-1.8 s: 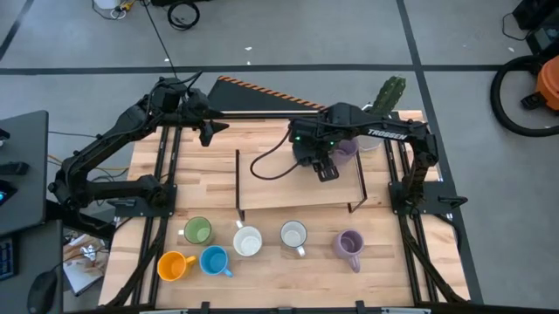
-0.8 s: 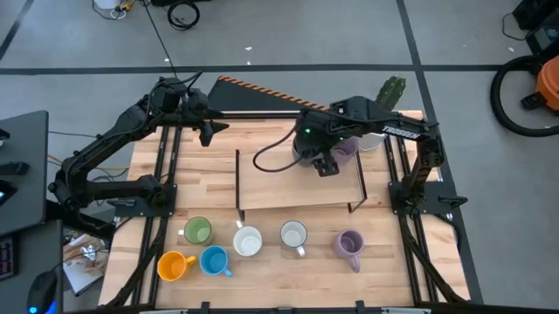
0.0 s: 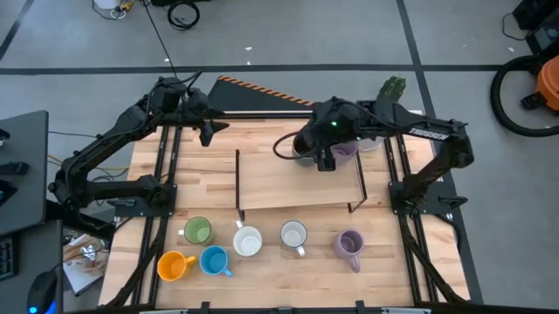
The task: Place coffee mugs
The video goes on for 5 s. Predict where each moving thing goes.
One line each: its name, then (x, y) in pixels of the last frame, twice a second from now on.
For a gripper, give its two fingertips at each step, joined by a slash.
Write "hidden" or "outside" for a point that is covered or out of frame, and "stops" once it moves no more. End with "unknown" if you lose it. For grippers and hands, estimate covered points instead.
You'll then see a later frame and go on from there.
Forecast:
robot's left gripper: (225, 114)/(229, 125) (230, 110)/(235, 121) (234, 116)/(237, 128) (243, 116)/(246, 128) (246, 123)/(249, 135) (236, 152)/(237, 165) (223, 177)/(224, 190) (197, 216)/(199, 228) (190, 237)/(196, 248) (197, 234)/(208, 240) (198, 236)/(210, 242)
robot's right gripper: (302, 155)/(301, 133) (307, 157)/(311, 135) (311, 172)/(314, 150) (308, 173)/(313, 151) (308, 172)/(314, 150) (311, 185)/(316, 163) (316, 184)/(321, 161) (325, 169)/(331, 147) stops

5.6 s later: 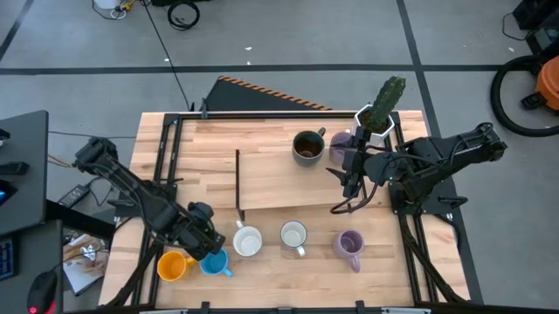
green mug: (198, 231) hidden hidden hidden hidden hidden hidden hidden (231, 148) (259, 146) (264, 148)
robot's left gripper: (204, 235)/(215, 241) (206, 233)/(218, 240) (211, 235)/(216, 240) (211, 235)/(212, 236) (204, 236)/(205, 237) (198, 227)/(198, 229) (199, 204)/(199, 205) (202, 184)/(202, 185) (227, 161)/(226, 163) (260, 159)/(260, 160) (260, 160)/(260, 162)
robot's right gripper: (326, 168)/(331, 146) (326, 168)/(331, 146) (326, 168)/(331, 146) (326, 168)/(331, 147) (326, 170)/(330, 148) (323, 167)/(328, 146) (321, 157)/(326, 136) (320, 155)/(326, 135) (317, 150)/(324, 130) (318, 153)/(324, 133) (318, 157)/(323, 137)

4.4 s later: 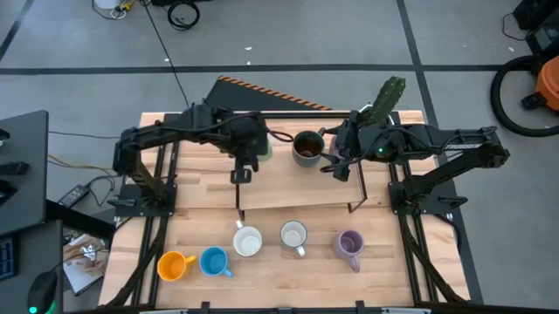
green mug: (259, 146) (263, 147) (266, 150) (269, 152) (272, 154) stops
robot's left gripper: (257, 159)/(257, 161) (261, 159)/(261, 161) (262, 160)/(261, 162) (267, 165)/(267, 166) (268, 164)/(268, 165) (271, 162)/(270, 166) (274, 160)/(271, 170) (274, 160)/(270, 170) (276, 148)/(273, 160) (258, 144)/(256, 157) (239, 148)/(239, 159)
robot's right gripper: (317, 153)/(324, 132) (317, 157)/(323, 137) (319, 158)/(324, 138) (318, 158)/(323, 138) (318, 158)/(323, 138) (318, 158)/(323, 138) (319, 158)/(324, 138) (319, 158)/(324, 138) (319, 158)/(324, 138) (317, 156)/(322, 137) (303, 157)/(309, 137)

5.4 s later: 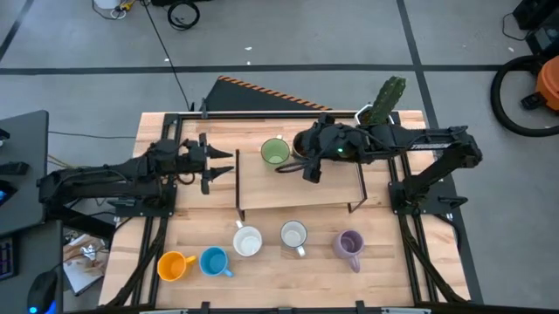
robot's right gripper: (292, 155)/(297, 136) (270, 153)/(276, 134) (272, 147)/(279, 129) (283, 146)/(290, 129) (300, 146)/(307, 129) (306, 151)/(312, 134) (300, 153)/(306, 135) (307, 148)/(312, 133) (309, 149)/(311, 134) (310, 148)/(311, 137) (308, 147)/(309, 139)

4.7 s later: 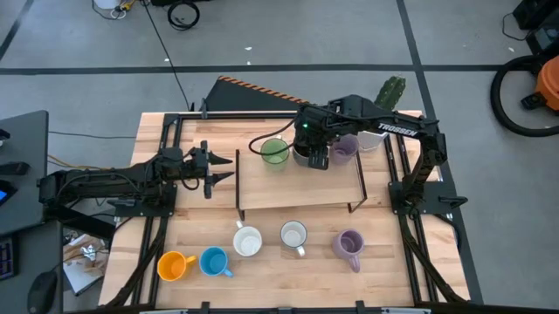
robot's right gripper: (309, 150)/(311, 141) (306, 142)/(307, 134) (297, 140)/(298, 132) (302, 146)/(302, 139) (304, 148)/(305, 141) (309, 153)/(310, 146) (309, 155)/(310, 148) (310, 154)/(310, 147) (311, 152)/(312, 145) (315, 156)/(315, 149) (315, 157)/(315, 150)

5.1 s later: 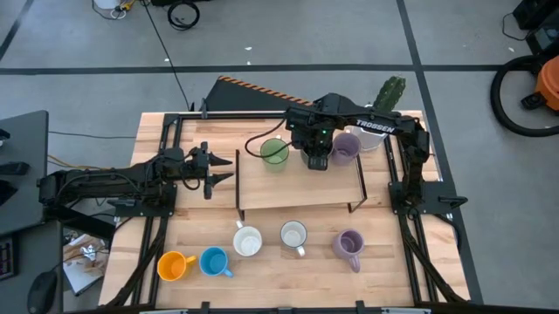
robot's right gripper: (314, 157)/(315, 150) (312, 152)/(312, 145) (315, 140)/(316, 133) (288, 140)/(289, 131) (268, 155)/(268, 147) (260, 155)/(260, 147) (264, 157)/(264, 149) (264, 158)/(263, 150) (274, 159)/(274, 152) stops

